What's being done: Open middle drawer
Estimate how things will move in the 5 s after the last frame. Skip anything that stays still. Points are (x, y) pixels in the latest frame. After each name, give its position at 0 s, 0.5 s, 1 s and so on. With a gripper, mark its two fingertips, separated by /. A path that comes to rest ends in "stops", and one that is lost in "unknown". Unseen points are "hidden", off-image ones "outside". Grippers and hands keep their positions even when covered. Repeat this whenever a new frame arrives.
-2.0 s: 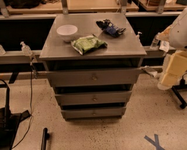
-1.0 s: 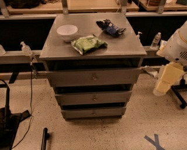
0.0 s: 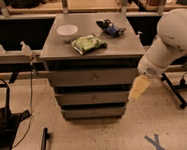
robot gripper: (137, 70)/(131, 100) (129, 74)/(122, 102) (121, 77)/(114, 105) (115, 81)/(107, 108) (112, 85)/(105, 112) (109, 89)/(103, 117) (111, 92)/(106, 120) (113, 92)/(109, 120) (114, 92)/(111, 120) (112, 93)/(108, 120) (111, 92)/(107, 117)

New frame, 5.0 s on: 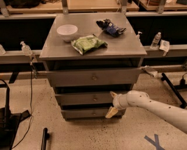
gray drawer with knob: (93, 96) (93, 96) (93, 96) (93, 96) (93, 96) (93, 96) (93, 96) (94, 98) (94, 100) stops
robot gripper: (111, 92)/(107, 117) (110, 89)/(107, 114) (109, 89)/(107, 115) (107, 87)/(107, 113) (106, 85)/(107, 110) (107, 87)/(107, 105) (108, 90)/(107, 100) (108, 93)/(108, 104) (108, 98)/(110, 110) (106, 98)/(108, 111) (103, 97)/(107, 112)

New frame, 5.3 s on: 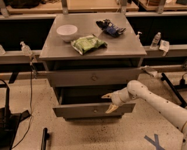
gray drawer with knob: (94, 102) (94, 102) (94, 102) (94, 103) (94, 107) stops
robot gripper: (102, 97)/(106, 113) (102, 97)/(106, 111) (103, 99)/(106, 114) (104, 104)/(107, 117) (104, 110)/(106, 119) (104, 111)/(107, 121) (104, 110)/(107, 122) (101, 102)/(108, 123) (100, 93)/(111, 123) (102, 95)/(108, 113) (104, 98)/(108, 109)

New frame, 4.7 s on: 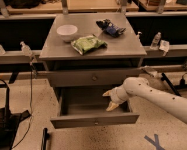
robot gripper: (103, 95)/(107, 110) (105, 99)/(108, 109) (107, 103)/(109, 108) (110, 106)/(110, 108) (112, 109)/(113, 111) (114, 112)/(115, 113) (115, 113)/(116, 115) (113, 112)/(114, 114) (111, 109)/(111, 110) (112, 106)/(113, 108) (112, 106)/(113, 110)

